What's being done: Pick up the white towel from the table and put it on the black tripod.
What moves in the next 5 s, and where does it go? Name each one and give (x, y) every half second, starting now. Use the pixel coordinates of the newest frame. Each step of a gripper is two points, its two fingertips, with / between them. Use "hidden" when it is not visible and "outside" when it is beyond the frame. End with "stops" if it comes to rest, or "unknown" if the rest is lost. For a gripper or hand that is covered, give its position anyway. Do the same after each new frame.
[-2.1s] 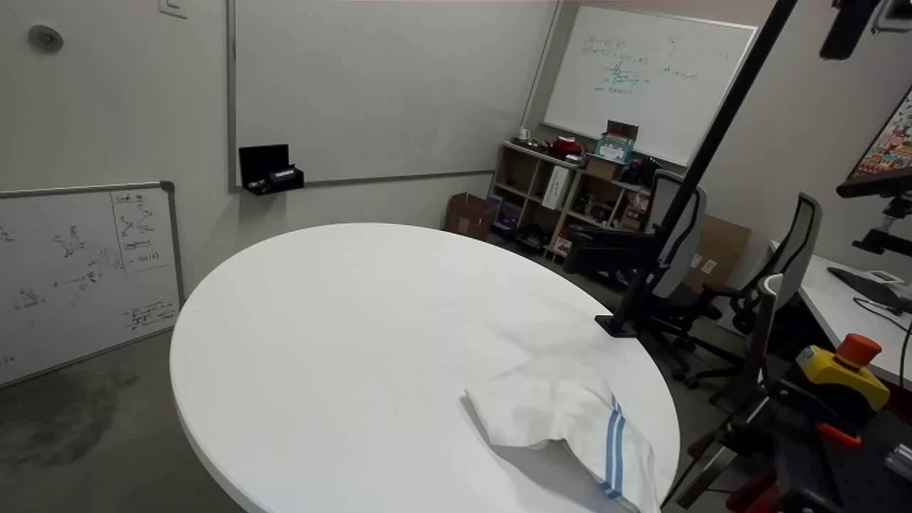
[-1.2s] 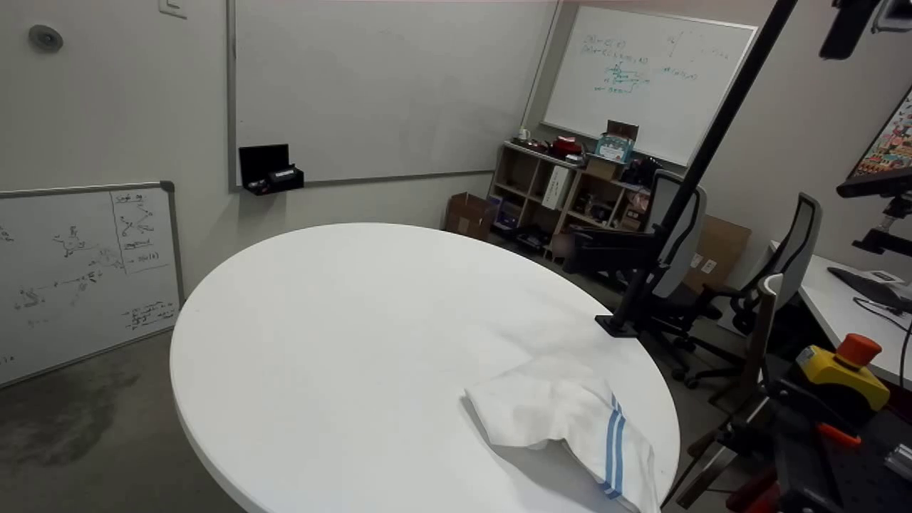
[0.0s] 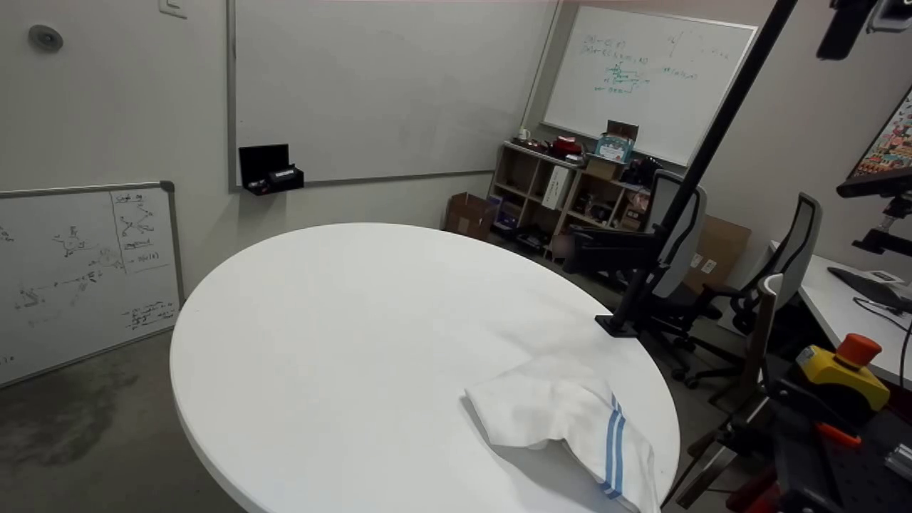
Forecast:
gripper: (828, 58)/(878, 34) (798, 88)/(828, 70) (759, 150)/(770, 149) (682, 207)/(679, 221) (628, 250)/(616, 268) (617, 295)/(603, 319) (599, 322)/(585, 352) (595, 323)/(580, 353) (587, 348)/(575, 381) (584, 377)/(574, 414) (577, 385)/(569, 425)

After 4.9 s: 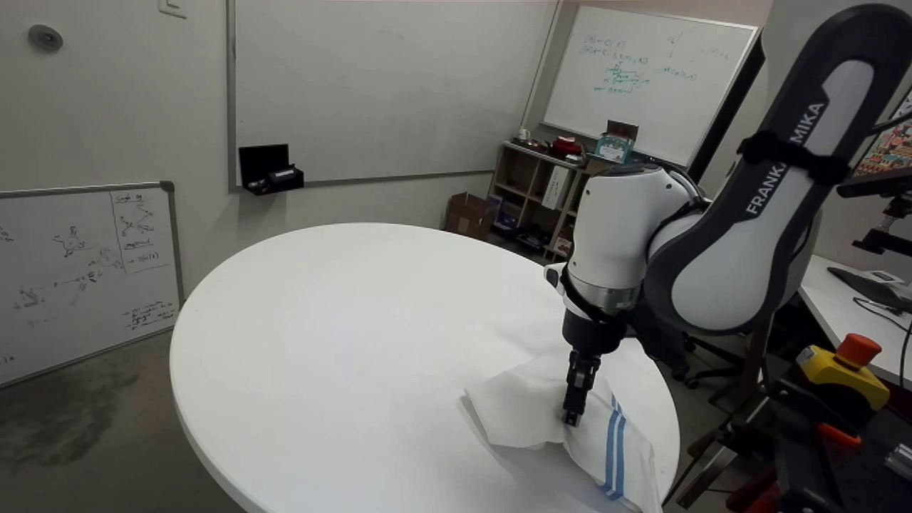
white towel with blue stripes: (573, 425) (575, 427) (577, 429) (580, 429) (594, 411) (608, 392) (608, 341) (617, 290) (637, 256) (641, 224) (645, 192)
gripper: (578, 384)/(569, 424) (575, 392)/(569, 434) (572, 412)/(570, 431) (570, 417)/(569, 420) (573, 389)/(572, 392) (604, 365)/(604, 368) (618, 313)/(617, 315) (628, 265)/(627, 267) (649, 231)/(648, 233) (672, 176)/(670, 177) (675, 146)/(672, 146)

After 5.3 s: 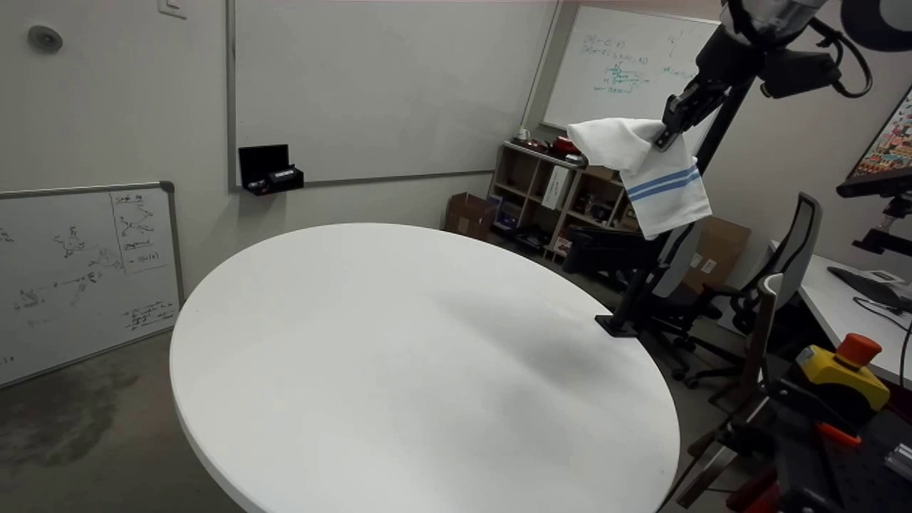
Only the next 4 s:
white towel with blue stripes: (648, 171) (629, 208) (621, 224) (615, 234) (609, 245) stops
gripper: (660, 147)/(658, 148) (636, 185)/(634, 186) (624, 209)/(621, 210) (620, 221)/(617, 222) (627, 219)/(609, 227) (634, 211)/(603, 225) (631, 200)/(599, 213) (626, 181)/(596, 192) (626, 176)/(602, 187)

